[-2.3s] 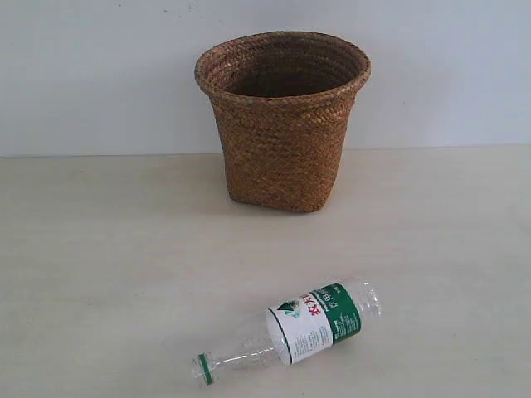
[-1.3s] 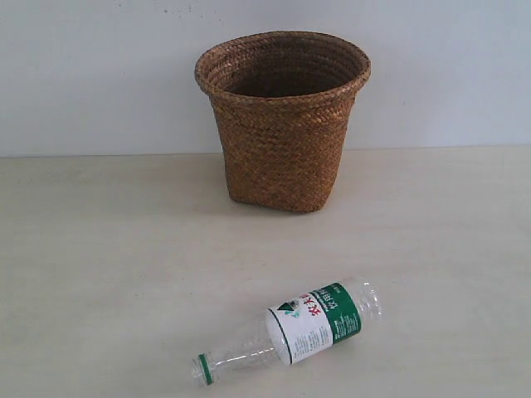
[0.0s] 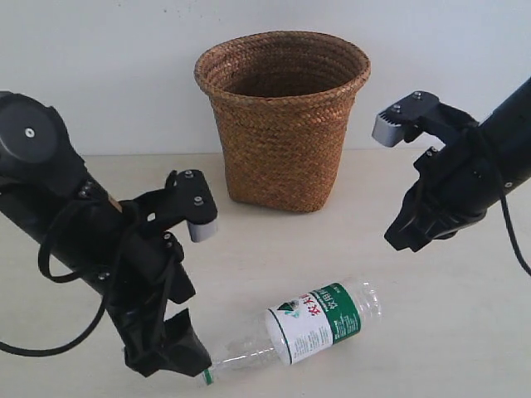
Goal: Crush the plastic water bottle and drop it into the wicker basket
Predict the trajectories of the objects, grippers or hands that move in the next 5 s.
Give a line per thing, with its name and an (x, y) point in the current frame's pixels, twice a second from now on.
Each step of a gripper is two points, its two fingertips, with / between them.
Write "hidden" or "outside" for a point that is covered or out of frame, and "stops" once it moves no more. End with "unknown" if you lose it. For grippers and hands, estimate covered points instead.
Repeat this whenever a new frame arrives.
clear plastic water bottle: (293, 331) (293, 331) (295, 326) (295, 331) (295, 336) (295, 340) (296, 345) (297, 347) (298, 342) (300, 337) (299, 343)
robot's left gripper: (188, 297)/(199, 365) (205, 317)/(213, 387) (210, 323)/(218, 386) (212, 339)/(212, 371) (208, 341)/(207, 373) (208, 341)/(207, 373) (210, 342)/(209, 374) (212, 343)/(213, 375) (217, 342)/(219, 374) (216, 343)/(218, 374) (211, 352)/(212, 383)
robot's right gripper: (391, 240)/(391, 240) (389, 243)/(389, 243) (389, 243)/(389, 243) (386, 241)/(386, 240) (329, 280)/(329, 280) (316, 329)/(316, 329) (323, 353)/(323, 353) (326, 360)/(326, 360) (333, 334)/(333, 334) (299, 301)/(299, 301) (283, 347)/(283, 347)

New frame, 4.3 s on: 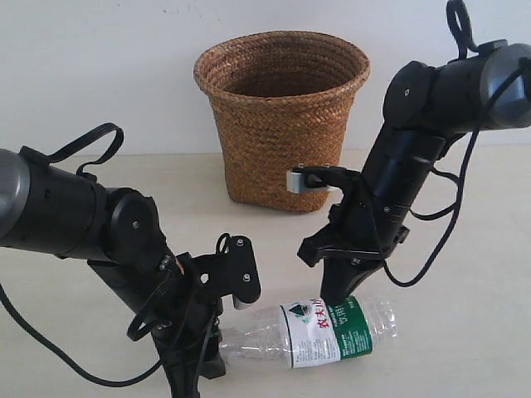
clear plastic water bottle: (300, 335) (299, 341) (298, 346) (299, 344) (300, 330) (300, 336) (300, 333) (299, 335) (296, 340) (294, 345) (294, 346)
robot's left gripper: (217, 343)/(218, 374) (211, 351)/(212, 383) (213, 355)/(215, 386) (214, 353)/(216, 384) (218, 341)/(220, 372) (218, 340)/(220, 371) (219, 337)/(222, 368) (218, 342)/(220, 373) (216, 344)/(218, 375) (213, 348)/(215, 378) (213, 350)/(215, 380)
robot's right gripper: (329, 301)/(329, 301) (282, 334)/(282, 334) (289, 358)/(289, 358) (292, 343)/(292, 343) (338, 250)/(338, 250) (350, 340)/(351, 340) (348, 338)/(348, 338) (299, 287)/(300, 286) (285, 322)/(285, 322) (284, 345)/(284, 345) (290, 354)/(290, 353)

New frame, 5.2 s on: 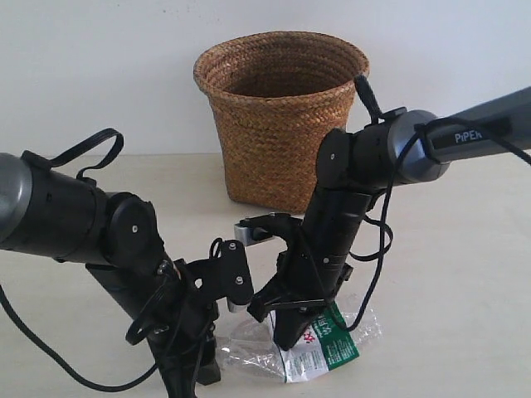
clear plastic water bottle: (294, 347) (300, 337) (293, 232) (287, 127) (280, 22) (291, 77) (300, 120) hidden hidden hidden hidden
robot's left gripper: (213, 350)/(215, 380) (216, 346)/(219, 377) (218, 338)/(220, 369) (228, 275)/(222, 309) (220, 46)/(233, 71) (225, 25)/(258, 86) (207, 97)/(208, 101) (107, 128)/(109, 131) (41, 199)/(45, 201) outside outside
robot's right gripper: (291, 355)/(291, 355) (308, 330)/(308, 330) (369, 202)/(369, 202) (461, 199)/(462, 199) (466, 214)/(466, 214) (461, 218)/(461, 218) (432, 172)/(432, 172) (522, 166)/(523, 166) outside outside outside

